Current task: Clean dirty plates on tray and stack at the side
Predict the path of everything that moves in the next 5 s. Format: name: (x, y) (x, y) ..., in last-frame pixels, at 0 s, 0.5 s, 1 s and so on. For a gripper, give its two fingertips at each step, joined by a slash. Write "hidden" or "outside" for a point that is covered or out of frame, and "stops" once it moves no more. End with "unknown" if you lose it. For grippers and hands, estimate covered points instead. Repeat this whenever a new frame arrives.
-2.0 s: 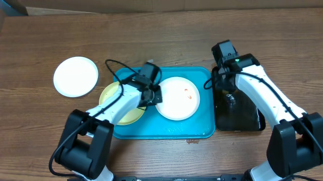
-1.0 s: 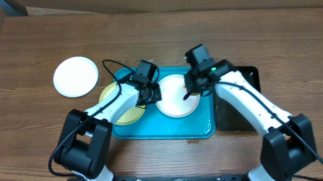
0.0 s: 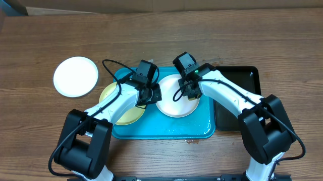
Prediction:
white plate: (178, 96) (177, 96) (177, 97) (177, 99) (178, 97) (178, 97) (178, 97) (178, 97) (180, 98) (185, 93) (197, 76)
green and yellow sponge: (192, 94) (190, 96) (186, 99) (183, 103) (187, 81) (223, 81) (237, 85) stops
robot's left gripper: (154, 97)/(154, 97) (154, 97)/(155, 97) (154, 97)/(154, 97) (154, 97)/(154, 97) (154, 97)/(155, 97) (151, 98)/(158, 97) (150, 98)/(159, 97) (150, 100)/(158, 98) (157, 100)/(158, 100) (162, 88)/(162, 88) (175, 72)/(175, 72)
robot's right gripper: (194, 85)/(200, 83) (197, 86)/(198, 86) (195, 88)/(195, 88) (181, 97)/(181, 97) (193, 77)/(193, 77) (232, 75)/(233, 75) (236, 81)/(243, 82) (245, 60)/(258, 63) (254, 58)/(276, 67) (254, 58)/(276, 67) (256, 54)/(277, 62)

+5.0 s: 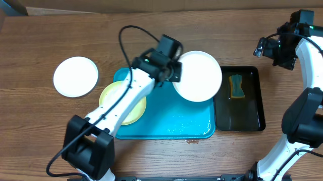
white plate: (197, 76) (224, 81) (246, 80) (253, 79) (238, 91) (138, 66) (81, 61) (67, 68) (71, 73) (73, 75) (75, 76)
robot's left gripper: (175, 72)/(175, 72) (198, 72)/(199, 72) (231, 71)/(231, 71) (241, 70)/(241, 70) (215, 75)/(215, 75) (117, 59)/(117, 59) (44, 82)/(44, 82) (50, 84)/(50, 84) (45, 93)/(58, 77) (78, 99)/(86, 91) (97, 99)/(105, 95)
robot's right gripper: (256, 54)/(277, 62) (276, 53)/(296, 66) stops

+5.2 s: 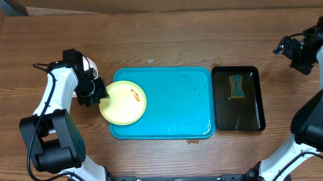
yellow plate: (123, 103) (122, 103) (125, 103) (148, 103) (171, 104) (171, 103) (170, 102) (169, 100) stops
robot's left gripper: (99, 102)/(108, 98) (91, 110)/(100, 106) (100, 115)/(104, 113) (125, 104)/(125, 104) (147, 102)/(152, 102) (150, 102)/(152, 102) (148, 101)/(148, 101) (142, 101)/(146, 100) stops
robot's right gripper: (275, 52)/(294, 66) (275, 52)/(294, 66) (275, 52)/(294, 66) (275, 52)/(294, 66) (275, 52)/(294, 66) (275, 52)/(294, 66) (275, 52)/(294, 66) (275, 52)/(294, 66) (275, 52)/(295, 66) (260, 64)/(270, 73) (238, 77)/(252, 81)

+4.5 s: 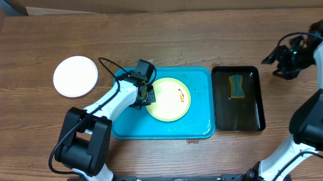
robot's right gripper: (260, 64)/(270, 73) (238, 77)/(252, 81) (234, 81)/(246, 84) (228, 87)/(245, 91) (236, 95)/(238, 95) (230, 87)/(248, 91) (233, 83)/(243, 85) (234, 85)/(243, 87) (234, 87)/(243, 89) (237, 89)/(238, 89) (237, 88)/(237, 88)

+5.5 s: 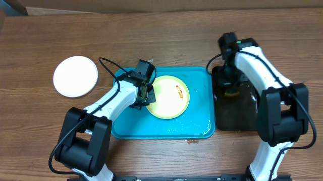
green and yellow sponge: (232, 87) (234, 89) (227, 91) (223, 92) (226, 90) (233, 82) (202, 83) (182, 87) (180, 90) (182, 93) (180, 94)
robot's right gripper: (234, 83)/(234, 83) (237, 86)/(237, 86) (225, 87)/(225, 87) (223, 89)/(223, 89) (227, 86)/(227, 86) (235, 78)/(235, 78) (205, 78)/(205, 78) (185, 80)/(185, 80) (188, 84)/(188, 84) (188, 87)/(188, 87) (182, 91)/(182, 91)

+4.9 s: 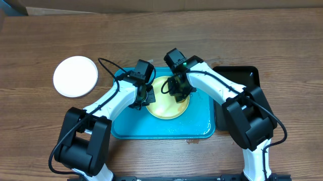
green and yellow sponge: (181, 95) (174, 93) (190, 90) (223, 85) (239, 88) (238, 89) (238, 88) stops
robot's left gripper: (144, 101)/(144, 101) (144, 101)/(144, 101) (144, 101)/(144, 101) (144, 101)/(145, 100) (144, 101)/(145, 101) (142, 101)/(147, 100) (142, 101)/(146, 100) (140, 101)/(148, 100) (141, 101)/(148, 99) (142, 101)/(146, 101) (148, 86)/(148, 86)
robot's right gripper: (183, 90)/(183, 90) (175, 93)/(175, 93) (197, 76)/(197, 76) (239, 75)/(240, 75) (239, 84)/(244, 85) (235, 77)/(251, 80) (234, 83)/(250, 86) (241, 57)/(264, 64) (268, 57)/(291, 69) stops

